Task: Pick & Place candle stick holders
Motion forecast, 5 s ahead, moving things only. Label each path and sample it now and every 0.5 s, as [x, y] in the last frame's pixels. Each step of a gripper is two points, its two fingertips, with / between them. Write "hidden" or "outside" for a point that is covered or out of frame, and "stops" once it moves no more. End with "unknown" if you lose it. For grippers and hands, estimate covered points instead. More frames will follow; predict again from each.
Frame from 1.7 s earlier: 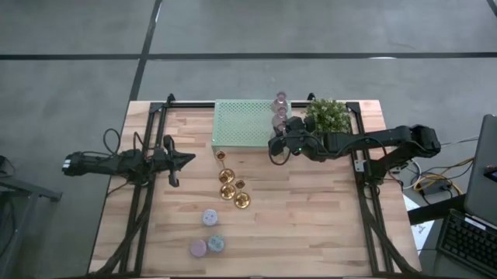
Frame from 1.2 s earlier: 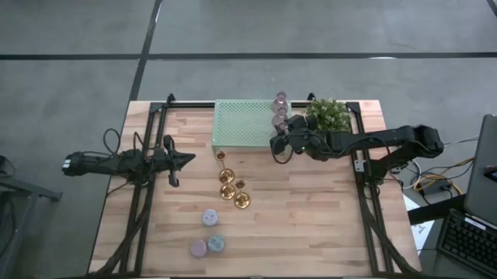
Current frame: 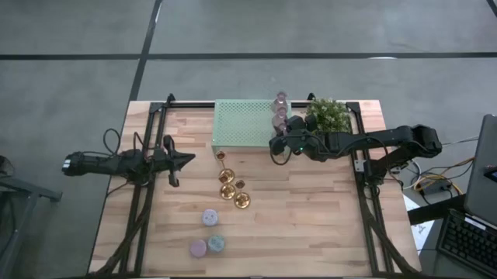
robot's right gripper: [275, 127]/[284, 121] [272, 128]/[286, 120] [276, 125]/[291, 115] [277, 139]/[284, 132] [280, 169]/[280, 169] [277, 186]/[277, 186] [295, 174]/[295, 174] [307, 170]/[307, 170] stops

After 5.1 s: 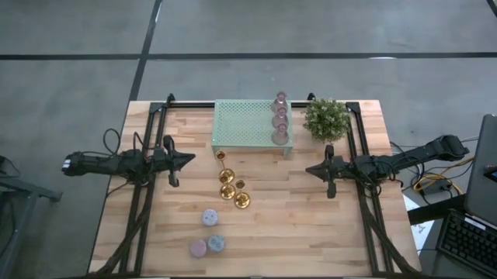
tall gold candlestick holder: [224, 167] [224, 167] [224, 167] [224, 167] [224, 167] [224, 167] [224, 167] [225, 168] [227, 165] [230, 157] [236, 143]
robot's left gripper: [196, 157]/[196, 157] [195, 155]/[195, 155] [192, 151]/[192, 151] [198, 151]/[198, 154] [216, 155]/[219, 165] [222, 157]/[224, 167] [226, 161]/[228, 168] [227, 162]/[228, 166] [229, 159]/[229, 161] [233, 151]/[233, 152] [236, 133]/[236, 135]

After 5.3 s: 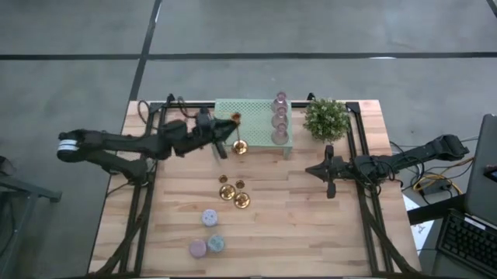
tall gold candlestick holder: [239, 135] [252, 122] [249, 99] [255, 92] [259, 91] stops
robot's left gripper: [238, 117]/[239, 119] [255, 106]/[256, 108] [249, 82]/[250, 84] [254, 74]/[255, 75] [260, 73]/[262, 74] [261, 73]/[263, 74] [262, 74]/[263, 75] [263, 78]/[265, 80] [257, 79]/[263, 86] [246, 103]/[250, 114] [222, 142]/[222, 153]

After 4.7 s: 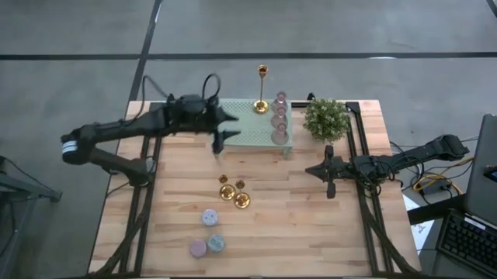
gold candlestick holder: [227, 188] [227, 188] [227, 188] [227, 188] [227, 188] [224, 188] [230, 173] [236, 146] [248, 119] [256, 109] [259, 107]
robot's left gripper: [237, 120]/[239, 131] [215, 156]/[215, 166] [218, 171]/[217, 181] [227, 177]/[227, 187] [229, 178]/[229, 185] [229, 180]/[229, 182] [232, 168]/[232, 170] [233, 132]/[234, 134] [245, 102]/[246, 104] [261, 97]/[262, 99] [261, 94]/[262, 96]

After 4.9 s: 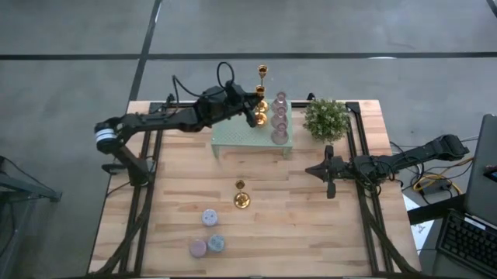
robot's left gripper: [260, 94]/[262, 95] [261, 94]/[262, 96] [262, 94]/[263, 95] [263, 93]/[264, 95] [262, 96]/[264, 97] [261, 97]/[265, 101] [260, 97]/[266, 106] [256, 106]/[261, 117] [243, 128]/[245, 140] [231, 164]/[228, 176] [235, 177]/[232, 190]

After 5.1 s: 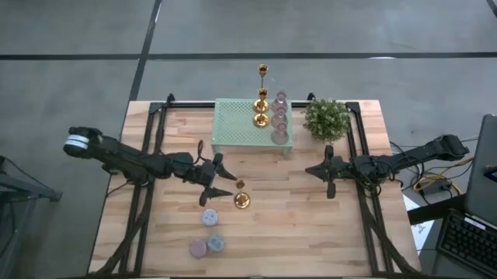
gold candlestick holder: [241, 195] [241, 195] [241, 195] [241, 195] [242, 195] [242, 193] [243, 192] [250, 188] [262, 177] [262, 141] [259, 121]
robot's left gripper: [238, 179]/[234, 192] [247, 182]/[243, 194] [245, 186]/[243, 191] [244, 188]/[244, 189] [244, 187]/[244, 188] [245, 185]/[245, 186] [245, 184]/[245, 185] [250, 178]/[250, 179] [263, 166]/[262, 167] [263, 127]/[263, 128] [257, 105]/[258, 106]

